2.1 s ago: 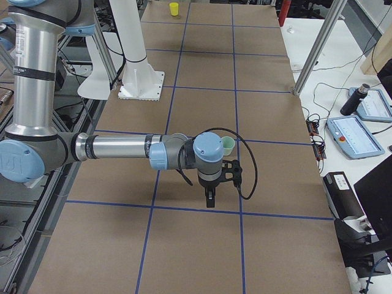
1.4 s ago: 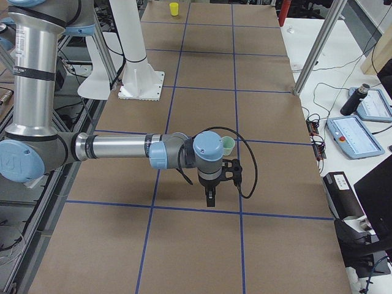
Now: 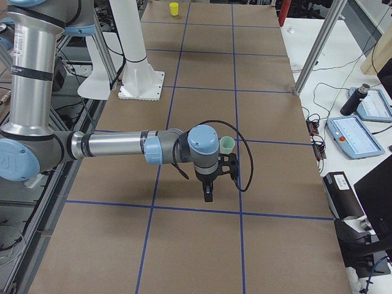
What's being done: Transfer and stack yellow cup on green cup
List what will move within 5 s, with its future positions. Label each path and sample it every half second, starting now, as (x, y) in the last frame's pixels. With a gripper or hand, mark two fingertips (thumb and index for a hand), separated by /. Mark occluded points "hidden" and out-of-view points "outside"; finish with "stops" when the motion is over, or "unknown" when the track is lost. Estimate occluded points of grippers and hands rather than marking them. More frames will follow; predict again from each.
human hand: outside outside (380, 10)/(383, 17) (379, 10)/(381, 17) (376, 10)/(377, 17) (373, 10)/(373, 17) (371, 10)/(371, 17) (370, 9)/(369, 15) (368, 7)/(368, 14) stops
robot's left gripper: outside outside/(212, 1) outside/(207, 6) (190, 0)/(199, 6) (186, 2)/(195, 6) (181, 6)/(191, 8) (180, 11)/(189, 12) (177, 10)/(186, 10) (175, 9)/(183, 9) (172, 9)/(180, 8) (171, 9)/(178, 8)
robot's right gripper: (208, 176)/(209, 197) (209, 174)/(210, 195) (209, 174)/(210, 195) (210, 172)/(212, 193) (210, 170)/(212, 190) stops

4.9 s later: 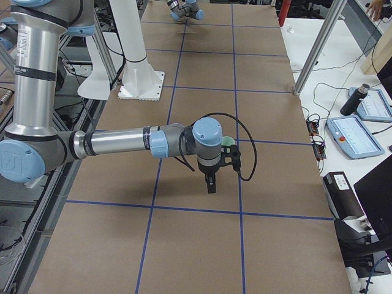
human hand: (366, 7)/(366, 13) (366, 7)/(366, 13) (366, 7)/(366, 13) (368, 5)/(368, 11) (370, 3)/(370, 8) (376, 2)/(376, 7) (381, 2)/(383, 7) outside outside outside outside
robot's left gripper: (171, 9)/(178, 8) (170, 8)/(177, 7) (169, 8)/(176, 7) (169, 8)/(175, 7) (167, 3)/(172, 3) outside outside outside outside outside/(224, 1) (235, 2)/(240, 7)

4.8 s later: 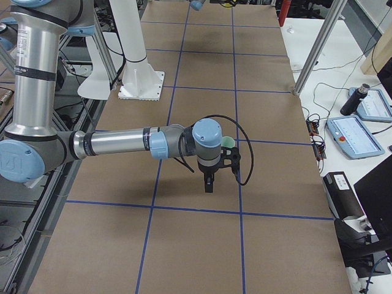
yellow cup: (227, 3) (238, 8) (242, 15) (233, 29) (223, 42) (218, 47) (214, 52) (209, 56) (206, 56) (204, 56) hidden
robot's left gripper: (229, 0)/(234, 5) (242, 5)/(246, 9) (248, 12)/(250, 16) (242, 27)/(240, 30) (229, 45)/(224, 48) (219, 55)/(213, 56) (217, 56)/(210, 58) (213, 61)/(205, 62) (209, 63)/(200, 64) (209, 64)/(199, 65) (209, 66)/(199, 67)
robot's right gripper: (210, 168)/(210, 188) (212, 168)/(212, 188) (216, 161)/(215, 182) (218, 156)/(218, 177) (219, 151)/(220, 172) (232, 127)/(233, 145) (230, 92)/(232, 108) (223, 76)/(226, 91) (218, 67)/(222, 82) (213, 62)/(218, 77) (209, 60)/(214, 74)

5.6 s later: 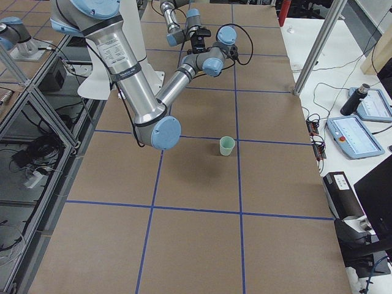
robot's right gripper: (207, 63)/(212, 75) (206, 64)/(210, 76) (204, 65)/(208, 76) (202, 68)/(205, 75) (202, 70)/(203, 75) (202, 71)/(203, 74) (202, 71)/(203, 74) (202, 71)/(203, 74) (202, 71)/(203, 73) (202, 74)/(203, 75) (205, 77)/(206, 79)

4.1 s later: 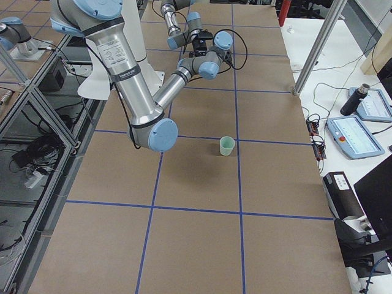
yellow cup: hidden hidden hidden hidden hidden (236, 105) (232, 124) (229, 133) (228, 136) (227, 138) (227, 140)
robot's left gripper: (212, 70)/(198, 71) (212, 69)/(198, 70) (212, 69)/(198, 70) (212, 70)/(199, 70) (219, 71)/(208, 73) (231, 61)/(222, 66) (237, 51)/(229, 56) (236, 49)/(228, 53) stops
robot's right gripper: (202, 71)/(203, 73) (203, 75)/(203, 76) (206, 78)/(207, 79) (217, 85)/(217, 86) (233, 95)/(233, 95) (239, 109)/(239, 109) (236, 129)/(237, 130) (233, 136)/(233, 137) (231, 140)/(231, 141) (231, 142)/(231, 143) (230, 138)/(232, 146)

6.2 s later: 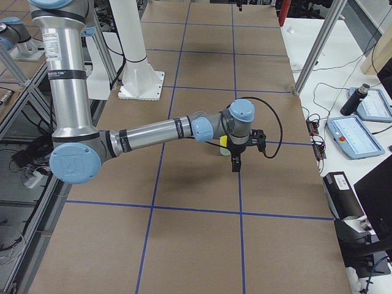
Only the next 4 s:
robot's left gripper: (246, 5)/(241, 11) outside/(236, 0) outside outside outside outside stops
robot's right gripper: (233, 153)/(235, 171) (228, 168)/(231, 187) (224, 177)/(228, 196) (224, 178)/(226, 198) (221, 176)/(222, 196) (218, 175)/(218, 196) stops

